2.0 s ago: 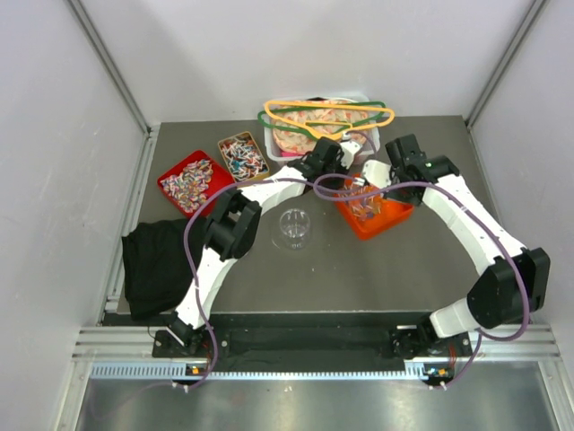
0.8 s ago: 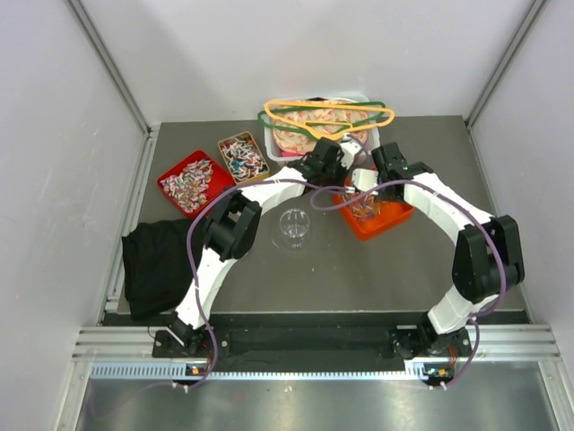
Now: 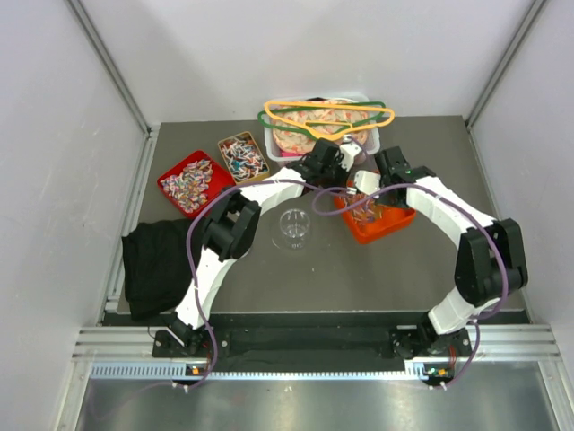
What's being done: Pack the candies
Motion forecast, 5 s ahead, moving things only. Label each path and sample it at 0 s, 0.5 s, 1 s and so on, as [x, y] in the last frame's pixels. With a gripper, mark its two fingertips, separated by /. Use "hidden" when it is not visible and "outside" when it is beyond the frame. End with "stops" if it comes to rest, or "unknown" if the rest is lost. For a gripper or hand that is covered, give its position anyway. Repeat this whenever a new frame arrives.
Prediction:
metal scoop: [373, 197] [385, 198] [388, 208] [381, 205] [376, 203] [373, 199] [371, 197] [369, 195] [372, 206] [370, 209] [371, 212]
robot's left gripper: [343, 187]/[344, 188] [343, 190]/[344, 191] [339, 189]/[351, 196] [344, 183]/[355, 186] [347, 184]/[359, 188] [348, 184]/[359, 188] [349, 186]/[360, 190] [348, 187]/[359, 191] [344, 192]/[353, 196] [345, 193]/[347, 194] [345, 193]/[347, 194]
robot's right gripper: [408, 200]/[409, 199] [415, 206]/[416, 205] [410, 214]/[411, 213] [404, 217]/[405, 216] [393, 212]/[394, 211] [390, 207]/[391, 206] [390, 206]/[390, 205] [396, 204]/[397, 202] [408, 210]/[408, 209] [406, 205]/[407, 204] [403, 197]/[403, 196]

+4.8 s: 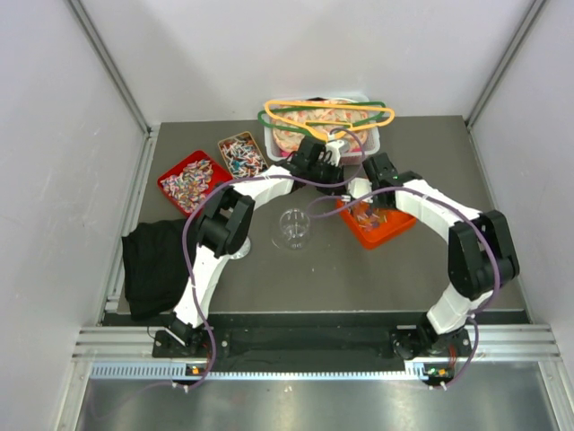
metal scoop: [370, 210] [372, 216] [372, 219] [368, 220] [366, 221] [366, 222] [367, 218] [366, 214] [366, 211] [365, 204] [363, 193]
robot's left gripper: [345, 193]/[348, 194] [345, 193]/[347, 194] [345, 193]/[347, 194] [344, 192]/[346, 193] [342, 191]/[344, 192] [342, 191]/[345, 192] [342, 191]/[348, 193] [344, 176]/[357, 180] [335, 169]/[348, 172] [322, 158]/[335, 161] [316, 160]/[330, 163]
robot's right gripper: [404, 200]/[404, 199] [404, 202]/[404, 200] [402, 205]/[402, 204] [387, 202]/[387, 200] [382, 208]/[382, 207] [380, 219]/[380, 218] [380, 223]/[381, 222] [384, 226]/[385, 225] [384, 226]/[385, 225] [387, 228]/[388, 227] [388, 224]/[389, 223]

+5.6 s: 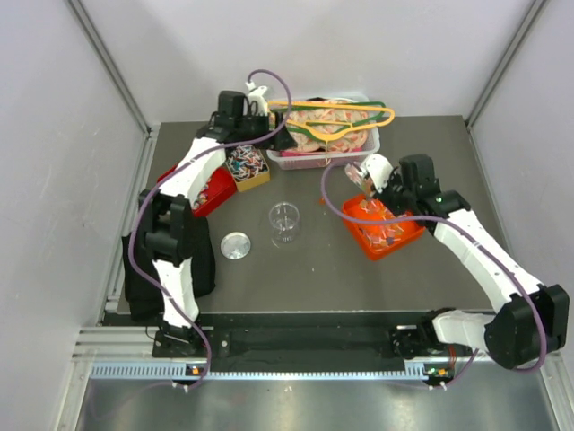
metal scoop: [361, 180] [334, 186] [307, 195] [301, 205] [297, 211] [294, 214] [291, 216] [289, 218] [289, 218] [288, 217] [340, 185]
robot's left gripper: [280, 143]/[297, 145] [264, 172]/[281, 175] [258, 191]/[273, 193] [260, 197]/[275, 197] stops
robot's right gripper: [384, 199]/[385, 199] [352, 195]/[353, 194] [336, 197]/[336, 196] [332, 201]/[332, 200] [331, 202]/[331, 201] [331, 202]/[330, 201] [330, 198]/[329, 197] [328, 197]/[327, 196] [326, 192]/[326, 191] [326, 190]/[326, 188] [378, 170]/[378, 169]

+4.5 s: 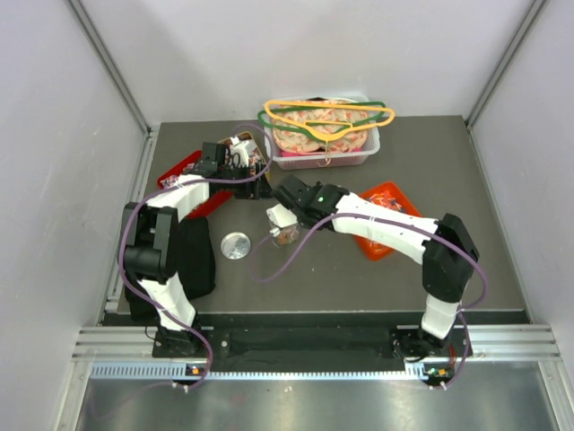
orange candy tray: [383, 221] [383, 221] [383, 221] [383, 221] [384, 219] [394, 213] [410, 206] [418, 201] stops
clear jar: [284, 225] [284, 225] [284, 225] [284, 225] [287, 228] [290, 230] [294, 232] [294, 232] [294, 232] [298, 230] [318, 228]
metal scoop: [288, 217] [344, 183] [343, 212] [334, 233] [338, 231] [351, 222] [366, 209] [372, 193] [377, 166] [377, 138] [377, 134]
robot's left gripper: [262, 196]/[277, 197] [262, 199]/[277, 200] [264, 205]/[279, 207] [271, 208]/[284, 210] [279, 212]/[292, 215] [288, 215]/[301, 220] [309, 210]/[322, 215] [286, 168]/[301, 174] [262, 202]/[273, 214] [276, 223]/[283, 237] [298, 229]/[303, 244]
robot's right gripper: [326, 189]/[326, 188] [381, 173]/[382, 172] [366, 231]/[366, 230] [357, 245]/[358, 244] [358, 246]/[359, 245] [372, 235]/[373, 234] [390, 225]/[391, 224] [394, 210]/[395, 209] [394, 192]/[395, 191] [397, 161]/[398, 160] [396, 164]/[397, 163]

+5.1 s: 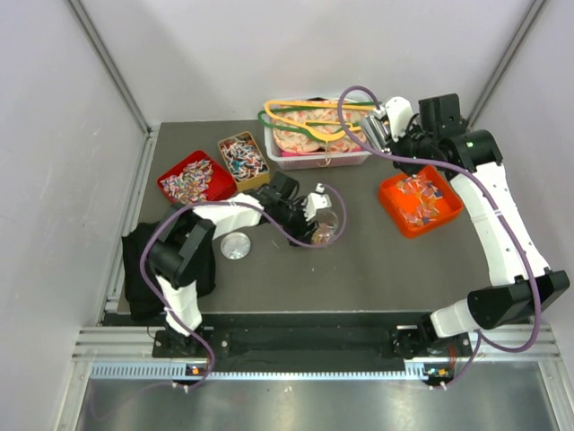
clear jar: [324, 228] [342, 233] stops
gold lollipop tin: [243, 160] [243, 160] [243, 160] [243, 160] [243, 160] [246, 164] [256, 177] [277, 202] [286, 210] stops
metal scoop: [378, 134] [378, 134] [376, 129] [376, 129] [375, 129] [373, 130] [370, 130] [369, 130] [353, 139] [325, 154] [304, 180]
robot's left gripper: [307, 230]/[311, 245] [313, 216]/[320, 235] [256, 178]/[271, 194] [252, 164]/[264, 177] [249, 174]/[257, 183] [254, 182]/[257, 186] [263, 193]/[266, 196] [299, 224]/[300, 227] [295, 178]/[306, 189] [252, 167]/[263, 175] [254, 179]/[262, 186]
robot's right gripper: [396, 164]/[397, 163] [397, 163]/[398, 162] [394, 158]/[395, 157] [394, 158]/[395, 157] [394, 158]/[395, 157] [393, 159]/[394, 158] [391, 157]/[392, 156] [388, 159]/[389, 158] [382, 163]/[383, 162] [350, 176]/[351, 175] [332, 193]/[333, 191]

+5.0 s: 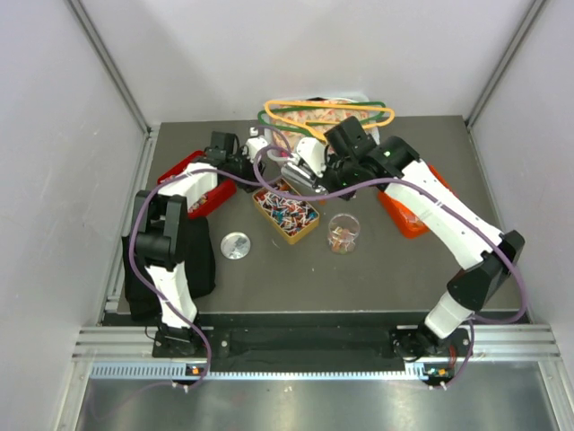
metal scoop: [304, 181] [296, 194] [295, 201] [293, 209] [297, 196] [298, 192] [298, 191] [299, 191] [299, 193] [293, 203] [291, 207]
robot's left gripper: [254, 179]/[262, 186] [255, 187]/[262, 193] [253, 182]/[266, 191] [262, 154]/[274, 156] [271, 167]/[280, 169] [280, 182]/[289, 186] [282, 184]/[291, 189] [285, 188]/[294, 192] [268, 163]/[282, 169] [256, 180]/[269, 187] [256, 190]/[263, 195]
robot's right gripper: [332, 193]/[333, 192] [326, 202]/[327, 201] [324, 209]/[325, 208] [331, 217]/[331, 216] [327, 201]/[327, 200] [326, 196]/[326, 195] [322, 194]/[323, 193] [323, 196]/[323, 195] [320, 195]/[321, 193] [316, 202]/[316, 201] [317, 211]/[317, 209]

